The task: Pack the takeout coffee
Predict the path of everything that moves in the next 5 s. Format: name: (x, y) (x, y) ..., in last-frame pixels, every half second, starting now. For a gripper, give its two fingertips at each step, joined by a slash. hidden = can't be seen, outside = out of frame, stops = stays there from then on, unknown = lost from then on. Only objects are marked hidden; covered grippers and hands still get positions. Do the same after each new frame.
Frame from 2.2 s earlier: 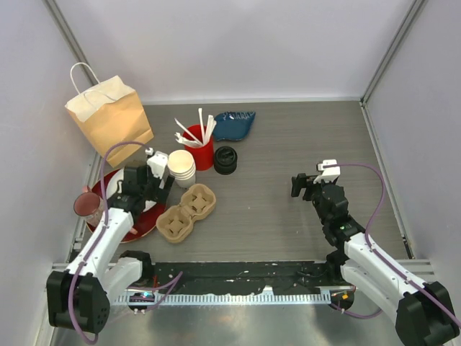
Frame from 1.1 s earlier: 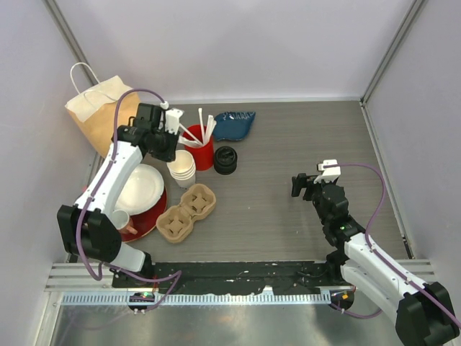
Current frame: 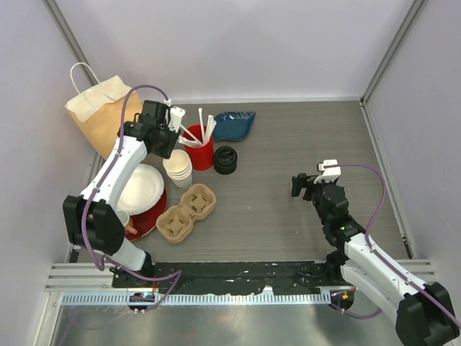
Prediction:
white paper cup: (179, 165) (179, 165) (178, 163) (177, 161) (166, 139) (192, 156) (251, 187) (271, 197) (272, 201) stops
white paper cup: (179, 168) (179, 168) (177, 166) (175, 165) (165, 161) stops
stack of white paper cups: (180, 172) (180, 172) (176, 169) (174, 167) (167, 165) stops
robot's left gripper: (164, 152)/(170, 154) (167, 154)/(167, 154) (167, 150)/(168, 150) (167, 150)/(167, 150) (155, 128)/(155, 128) (179, 139)/(179, 139) (259, 178)/(259, 178) (271, 184)/(271, 184) (268, 179)/(273, 190) (205, 128)/(221, 145) (148, 142)/(162, 146)
robot's right gripper: (294, 177)/(316, 176) (294, 177)/(316, 176) (294, 178)/(316, 176) (286, 176)/(306, 174) (264, 163)/(284, 156) (271, 156)/(293, 152) (319, 149)/(344, 155) (319, 157)/(344, 162) (314, 158)/(340, 162) (309, 162)/(334, 164) (308, 163)/(332, 165)

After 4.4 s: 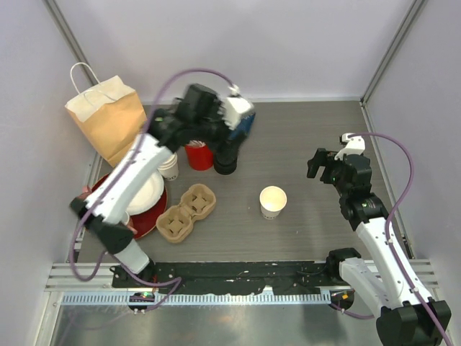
white paper cup: (164, 159) (164, 159) (164, 159) (165, 157) (165, 156) (167, 155) (171, 162) (172, 165) (173, 165) (172, 165) (170, 157)
stack of white paper cups: (166, 164) (166, 164) (166, 164) (166, 163) (166, 162) (169, 160) (173, 168) stops
robot's left gripper: (224, 136)/(238, 154) (150, 141)/(165, 146) (149, 146)/(159, 149) (155, 149)/(155, 149) (154, 149)/(155, 149) (156, 148)/(156, 148) (161, 156)/(161, 156) (162, 158)/(162, 159) (162, 158)/(163, 158) (163, 157)/(163, 157) (160, 153)/(161, 153)
robot's right gripper: (310, 162)/(335, 164) (308, 163)/(332, 165) (309, 163)/(333, 165) (308, 163)/(333, 165) (308, 164)/(333, 165) (308, 164)/(332, 165) (257, 165)/(276, 162) (196, 161)/(211, 160) (187, 162)/(198, 162) stops

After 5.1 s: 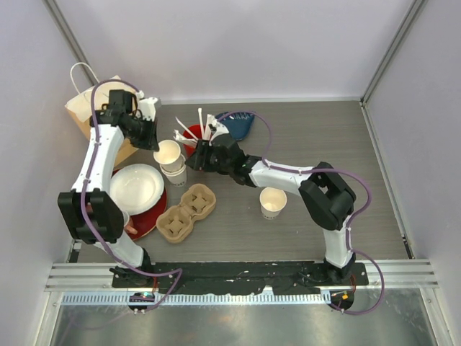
white paper cup: (169, 156) (164, 141) (207, 171) (231, 201) (237, 202) stops
robot's left gripper: (158, 149)/(158, 149) (140, 122)/(140, 122) (207, 163)/(208, 163) (228, 188)/(228, 189) (235, 188)/(235, 188) (232, 187)/(235, 191) (208, 144)/(223, 161) (146, 140)/(170, 150) (148, 144)/(170, 153) stops
robot's right gripper: (186, 163)/(197, 163) (200, 145)/(212, 143) (275, 142)/(289, 144) (294, 148)/(309, 151) (294, 151)/(309, 154) (294, 153)/(309, 155) (282, 143)/(297, 144) (236, 142)/(248, 138) (231, 148)/(240, 145) (231, 152)/(238, 149) (232, 153)/(236, 152)

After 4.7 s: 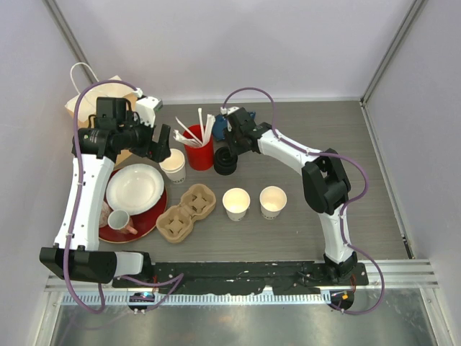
black plastic lid: (225, 156) (225, 156) (227, 152) (229, 166) (233, 190) (236, 198) stops
robot's left gripper: (147, 144)/(170, 153) (147, 143)/(170, 153) (148, 144)/(170, 153) (152, 147)/(173, 156) (160, 157)/(179, 167) (161, 158)/(179, 169) (161, 158)/(179, 169) (161, 159)/(179, 169) (165, 161)/(183, 173) (172, 164)/(189, 177) (197, 187)/(203, 192)
robot's right gripper: (231, 153)/(237, 150) (234, 153)/(234, 153) (235, 146)/(235, 146) (244, 148)/(244, 148) (242, 180)/(242, 180) (242, 188)/(242, 188) (242, 191)/(243, 191) (241, 191)/(242, 190) (241, 191)/(242, 190) (239, 194)/(245, 188) (250, 190)/(255, 188)

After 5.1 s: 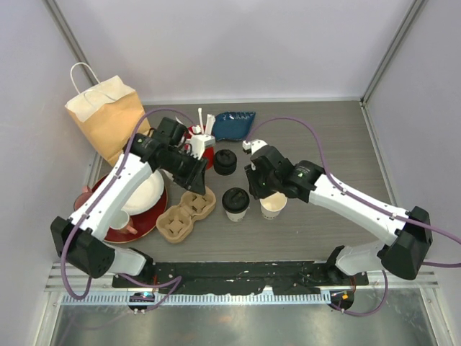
black plastic lid: (236, 200) (235, 200) (235, 200) (235, 200) (236, 200) (234, 200) (235, 200) (234, 199) (237, 201) (238, 200) (244, 195)
robot's left gripper: (200, 189)/(205, 192) (215, 198)/(218, 199) (218, 200)/(221, 201) (220, 200)/(223, 201) (221, 201)/(224, 202) (221, 205)/(223, 206) (222, 206)/(222, 207) (221, 212)/(221, 212) (218, 203)/(220, 204) (215, 197)/(218, 199) (220, 188)/(223, 190)
robot's right gripper: (251, 192)/(256, 190) (246, 196)/(250, 195) (247, 195)/(250, 193) (249, 196)/(252, 195) (248, 199)/(251, 198) (247, 198)/(247, 198) (247, 198)/(247, 198) (247, 196)/(247, 196) (249, 195)/(249, 195) (248, 193)/(251, 191) (249, 190)/(256, 186)

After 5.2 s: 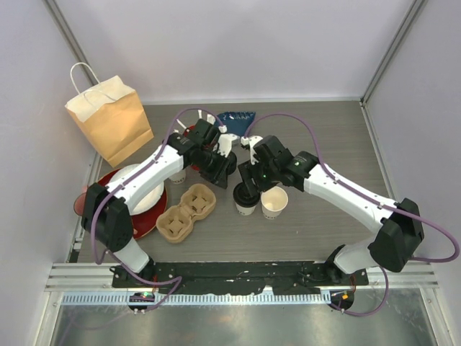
white paper cup: (246, 200) (246, 200) (245, 200) (237, 200) stops
black plastic lid: (246, 194) (246, 194) (246, 194) (237, 195) stops
robot's left gripper: (223, 185)/(227, 187) (225, 182)/(229, 185) (221, 186)/(225, 188) (215, 195)/(220, 197) (219, 193)/(223, 194) (221, 191)/(224, 192) (222, 190)/(225, 190) (222, 189)/(225, 190) (223, 190)/(225, 190) stops
robot's right gripper: (246, 192)/(260, 184) (249, 186)/(258, 181) (244, 189)/(251, 183) (235, 191)/(238, 184) (231, 192)/(237, 178) (249, 182)/(258, 179) (250, 194)/(256, 193) (248, 194)/(252, 193) (250, 194)/(254, 194) (248, 196)/(251, 196) (249, 196)/(250, 196)

